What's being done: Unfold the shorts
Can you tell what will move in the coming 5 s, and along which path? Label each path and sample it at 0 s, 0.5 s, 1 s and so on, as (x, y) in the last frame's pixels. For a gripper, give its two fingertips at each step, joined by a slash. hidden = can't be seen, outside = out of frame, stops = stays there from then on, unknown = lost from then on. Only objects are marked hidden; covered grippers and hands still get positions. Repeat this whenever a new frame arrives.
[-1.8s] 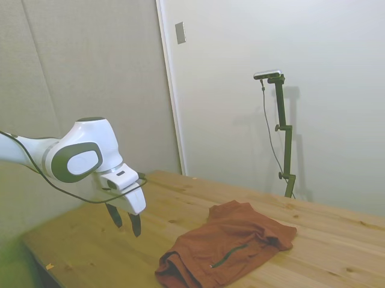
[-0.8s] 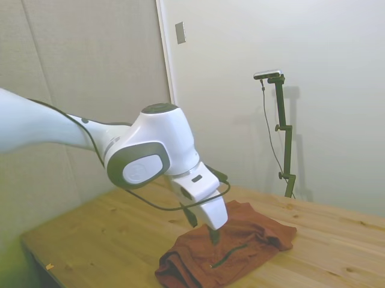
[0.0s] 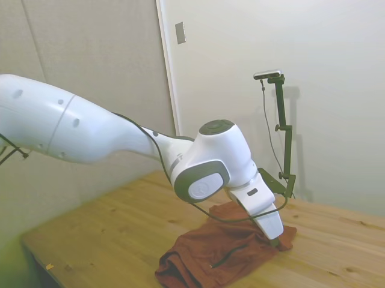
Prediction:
rust-brown shorts: (223, 245) (223, 245) (223, 245) (223, 245) (224, 244) (225, 242) (224, 239) (222, 236) (221, 234) stops
gripper: (278, 243)/(263, 222) (282, 243)/(269, 221) (277, 244)/(265, 224) (274, 243)/(267, 230) (272, 237)/(271, 235) (259, 205)/(259, 205) (227, 181)/(227, 181) (205, 172)/(205, 172) (201, 180)/(201, 180) (197, 188)/(197, 188) (199, 184)/(198, 184)

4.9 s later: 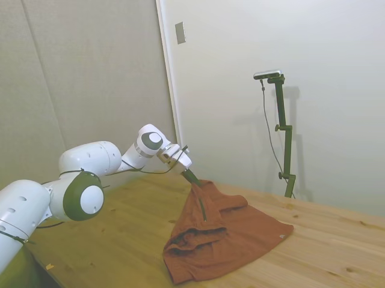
gripper: (199, 185)/(198, 185) (204, 172)/(201, 174) (204, 159)/(197, 162) (206, 167)/(196, 170) (214, 192)/(197, 191) (213, 214)/(194, 210) (227, 222)/(207, 216) (237, 228)/(215, 221) (233, 229)/(212, 222) (228, 231)/(207, 225) (221, 231)/(210, 227)

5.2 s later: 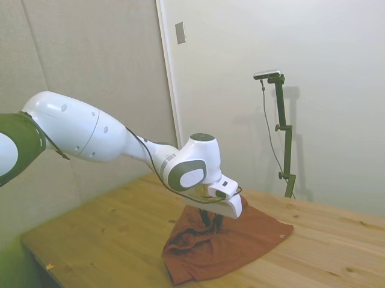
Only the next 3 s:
rust-brown shorts: (220, 234) (218, 235) (205, 234) (193, 232) (190, 232) stops
gripper: (219, 230)/(210, 227) (208, 221)/(207, 221) (166, 207)/(166, 207) (137, 204)/(137, 204) (134, 218)/(134, 218) (132, 218)/(131, 218) (130, 208)/(121, 214)

